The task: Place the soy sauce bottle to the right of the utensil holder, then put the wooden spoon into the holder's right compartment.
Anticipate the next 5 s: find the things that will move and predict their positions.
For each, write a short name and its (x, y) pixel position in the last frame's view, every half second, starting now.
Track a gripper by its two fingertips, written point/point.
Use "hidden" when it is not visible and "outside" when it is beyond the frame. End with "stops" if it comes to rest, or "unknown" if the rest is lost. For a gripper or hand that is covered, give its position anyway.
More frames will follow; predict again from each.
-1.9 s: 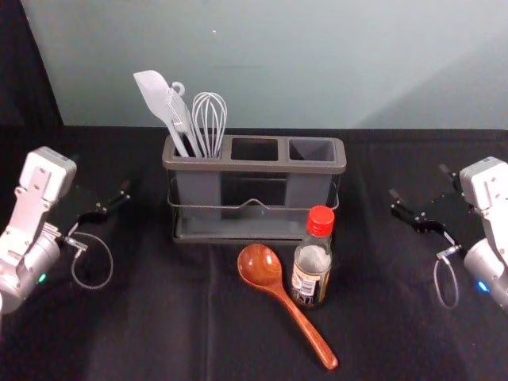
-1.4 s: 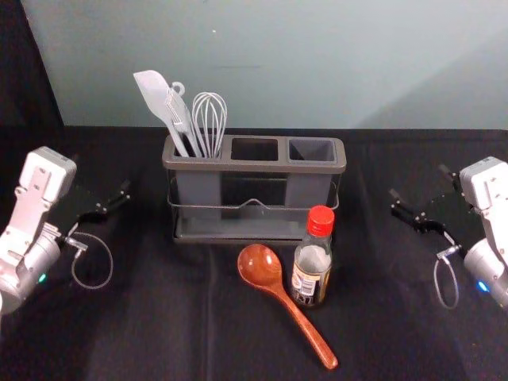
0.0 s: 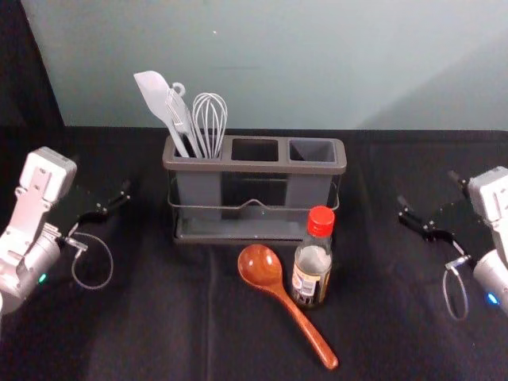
soy sauce bottle with red cap: (313, 259) (313, 259) (313, 259) (313, 259) (313, 259) (313, 259) (313, 259) (323, 252) (347, 237) (373, 219) (378, 204)
robot's right gripper: (405, 202)/(453, 177) (410, 228)/(461, 202) (378, 245)/(429, 213) (335, 238)/(383, 207) (303, 224)/(348, 193) (291, 228)/(334, 197) (297, 223)/(330, 200) (310, 216)/(327, 204) (358, 198)/(377, 188) (384, 178)/(403, 170) (383, 160)/(401, 152)

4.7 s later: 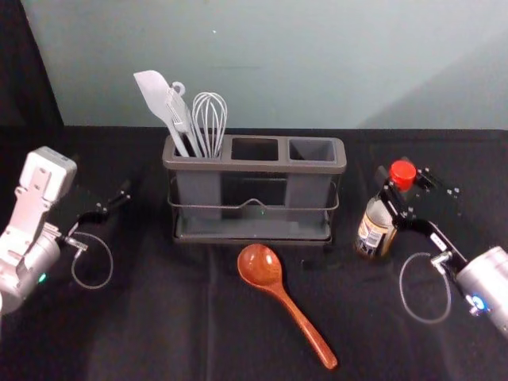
soy sauce bottle with red cap: (383, 212) (375, 199) (367, 187) (361, 186) (357, 188) stops
robot's right gripper: (384, 172)/(402, 164) (377, 152)/(395, 145) (367, 145)/(383, 138) (362, 146)/(378, 139) (360, 141)/(393, 128) (355, 141)/(402, 119) (298, 192)/(343, 164) (275, 222)/(318, 193) (275, 221)/(318, 192) (269, 230)/(313, 202) (261, 253)/(304, 225)

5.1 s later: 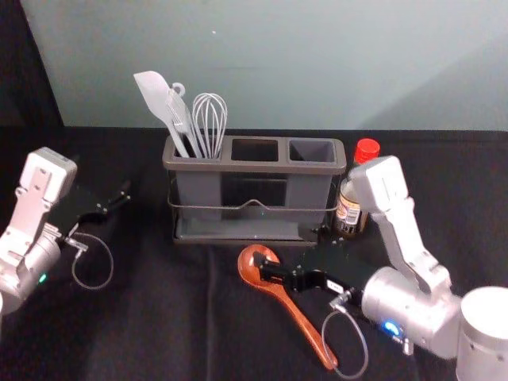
wooden spoon: (283, 298) (283, 298) (283, 298) (283, 298) (283, 298) (283, 298) (283, 298) (284, 296) (299, 290) (335, 261) (348, 219)
robot's right gripper: (259, 258)/(302, 230) (256, 266)/(297, 239) (244, 273)/(284, 245) (237, 278)/(277, 250) (239, 278)/(278, 250) (239, 279)/(277, 251) (239, 278)/(275, 252) (239, 272)/(272, 248) (254, 262)/(290, 238) (293, 232)/(331, 204) (304, 187)/(346, 150)

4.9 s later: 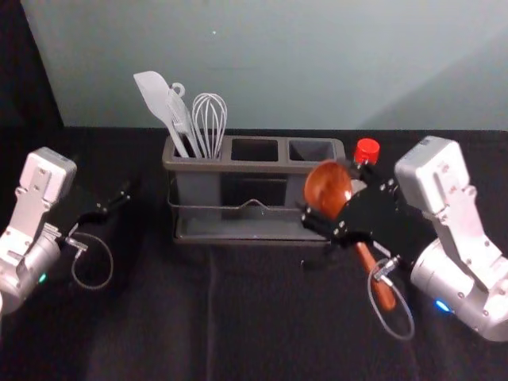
wooden spoon: (348, 223) (347, 201) (346, 183) (344, 158) (330, 109) (319, 68) (314, 53) (313, 93) (314, 125) (313, 135) (309, 142)
robot's right gripper: (303, 198)/(343, 163) (305, 167)/(353, 127) (306, 168)/(353, 127) (304, 146)/(351, 104) (291, 82)/(336, 42) (283, 37)/outside (285, 28)/(333, 0) (289, 60)/(334, 37) (290, 89)/(333, 68) (290, 103)/(332, 82) (289, 104)/(334, 81)

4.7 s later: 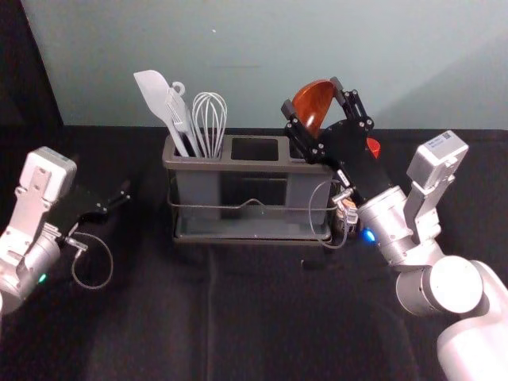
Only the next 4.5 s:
wooden spoon: (313, 140) (306, 143) (300, 146) stops
robot's right gripper: (290, 104)/(332, 83) (288, 105)/(340, 80) (299, 87)/(354, 60) (359, 66)/(421, 38) (427, 99)/(487, 82) (425, 159)/(477, 139) (417, 175)/(466, 155) stops

